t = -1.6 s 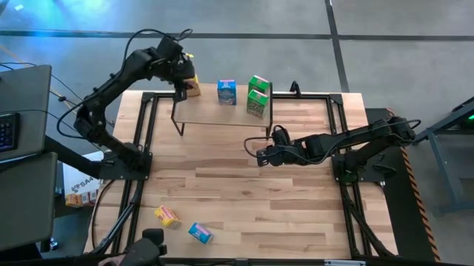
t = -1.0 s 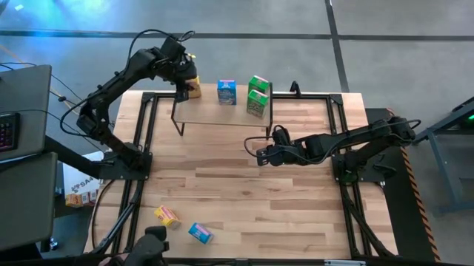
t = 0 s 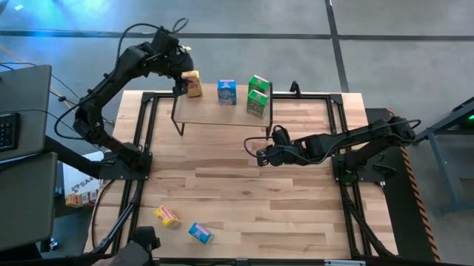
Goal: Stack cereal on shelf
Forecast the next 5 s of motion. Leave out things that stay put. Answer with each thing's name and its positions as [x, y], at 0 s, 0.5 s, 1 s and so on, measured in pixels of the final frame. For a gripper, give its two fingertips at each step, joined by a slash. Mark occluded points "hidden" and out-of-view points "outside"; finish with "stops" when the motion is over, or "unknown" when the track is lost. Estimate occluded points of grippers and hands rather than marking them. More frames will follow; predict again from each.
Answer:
yellow cereal box: [167, 217] [167, 217] [167, 217] [167, 217] [167, 217] [167, 217] [167, 217] [167, 217] [166, 215] [154, 230] [157, 227]
robot's left gripper: [190, 69]/[192, 82] [187, 61]/[191, 73] [184, 125]/[182, 133] [198, 136]/[197, 148] [183, 181]/[176, 193] [168, 209]/[156, 219] [171, 208]/[161, 219] [172, 211]/[161, 222] [171, 208]/[160, 218] [167, 212]/[159, 224] [150, 232]/[151, 237]
robot's right gripper: [263, 150]/[263, 150] [264, 151]/[264, 151] [275, 143]/[275, 143] [260, 149]/[260, 149] [259, 146]/[259, 146] [260, 141]/[260, 141] [261, 144]/[261, 144] stops

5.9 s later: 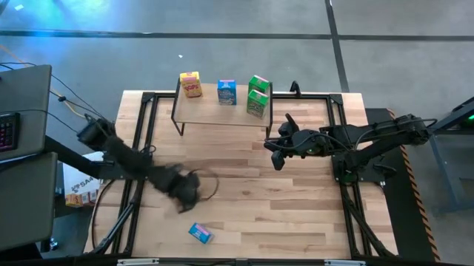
yellow cereal box: [180, 197] [221, 171] [219, 173] [219, 177] [219, 181] [217, 183] [215, 184] stops
robot's left gripper: [185, 190]/[185, 190] [221, 177]/[221, 177] [211, 181]/[211, 181] [210, 180]/[210, 180] [209, 189]/[209, 189] [210, 190]/[210, 190] [209, 192]/[209, 192] [207, 189]/[207, 189] [200, 186]/[200, 186] [189, 179]/[189, 179] [198, 170]/[192, 181]
robot's right gripper: [264, 145]/[264, 145] [264, 147]/[264, 147] [241, 168]/[241, 168] [234, 159]/[234, 159] [233, 167]/[233, 167] [231, 172]/[231, 172] [225, 175]/[225, 175] [221, 180]/[221, 180] [217, 180]/[217, 180] [229, 170]/[229, 170] [239, 161]/[239, 161]

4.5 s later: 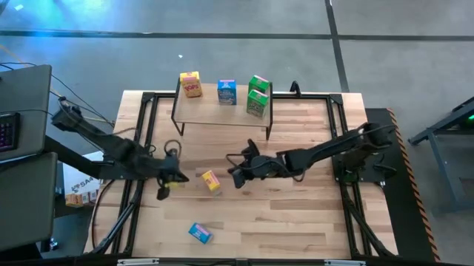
yellow cereal box: [212, 183] [212, 182] [213, 182] [213, 182] [213, 183] [210, 176] [201, 156] [190, 105] [191, 102] stops
robot's left gripper: [189, 181]/[189, 181] [196, 171]/[192, 181] [212, 172]/[199, 186] [220, 177]/[207, 189] [218, 178]/[205, 188] [217, 180]/[209, 187] [204, 157]/[200, 164] [186, 101]/[186, 109] [190, 98]/[189, 106] [192, 95]/[192, 105] [189, 90]/[190, 104]
robot's right gripper: [228, 171]/[228, 171] [239, 161]/[239, 161] [239, 163]/[239, 163] [239, 162]/[239, 162] [239, 162]/[239, 162] [255, 156]/[255, 156] [262, 152]/[262, 152] stops

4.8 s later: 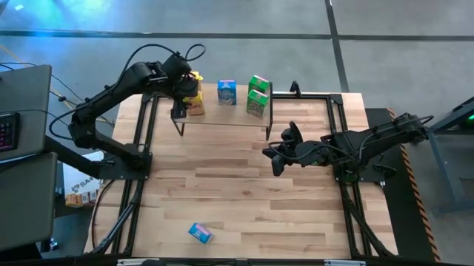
robot's left gripper: [191, 92]/[191, 104] [186, 87]/[187, 101] [186, 89]/[185, 102] [186, 124]/[183, 129] [191, 135]/[188, 138] [198, 174]/[191, 181] [199, 219]/[181, 232] [210, 229]/[197, 242] [211, 228]/[201, 242] [209, 225]/[200, 239] [208, 224]/[198, 238]
robot's right gripper: [263, 151]/[263, 151] [263, 151]/[263, 151] [263, 147]/[263, 147] [264, 142]/[264, 142] [262, 144]/[263, 144] [260, 145]/[264, 141] [259, 146]/[264, 141] [261, 149]/[266, 143] stops

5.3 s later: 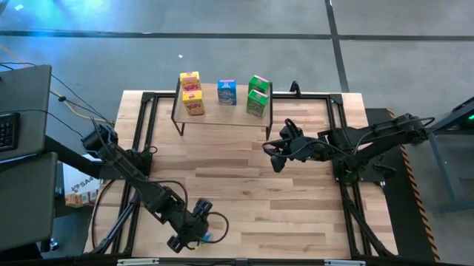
blue cereal box: [200, 233] [207, 219] [213, 206] [219, 195] [219, 195] [222, 194] [224, 196] [224, 197] [223, 197] [228, 197] [232, 195]
robot's left gripper: [208, 227]/[198, 241] [207, 226]/[198, 240] [210, 211]/[203, 225] [216, 206]/[216, 207] [215, 208]/[215, 208] [212, 203]/[212, 203] [208, 197]/[208, 197] [201, 193]/[201, 193] [206, 197]/[206, 197] [214, 202]/[214, 202] [225, 194]/[225, 194]
robot's right gripper: [264, 150]/[270, 144] [264, 150]/[270, 144] [264, 148]/[269, 144] [237, 187]/[237, 186] [226, 185]/[226, 185] [231, 198]/[231, 198] [233, 199]/[233, 199] [238, 197]/[238, 197] stops

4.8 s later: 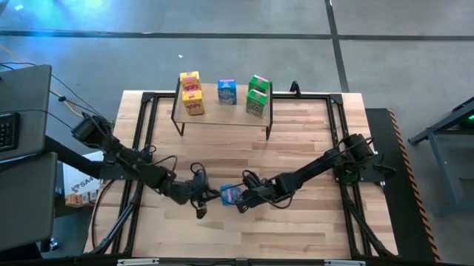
robot's left gripper: [221, 195]/[221, 195] [227, 194]/[227, 194] [226, 192]/[226, 192] [202, 161]/[202, 161] [185, 158]/[185, 158] [178, 158]/[178, 158] [178, 157]/[178, 157] [178, 157]/[178, 157] [178, 155]/[178, 155] [178, 155]/[178, 155] [169, 146]/[169, 146]
robot's right gripper: [240, 196]/[240, 196] [243, 194]/[243, 194] [257, 187]/[257, 187] [238, 183]/[240, 181] [221, 171]/[231, 164] [227, 189]/[240, 189] [230, 189]/[243, 188] [228, 189]/[241, 188] [228, 192]/[240, 191] [233, 192]/[243, 191] [225, 180]/[231, 177]

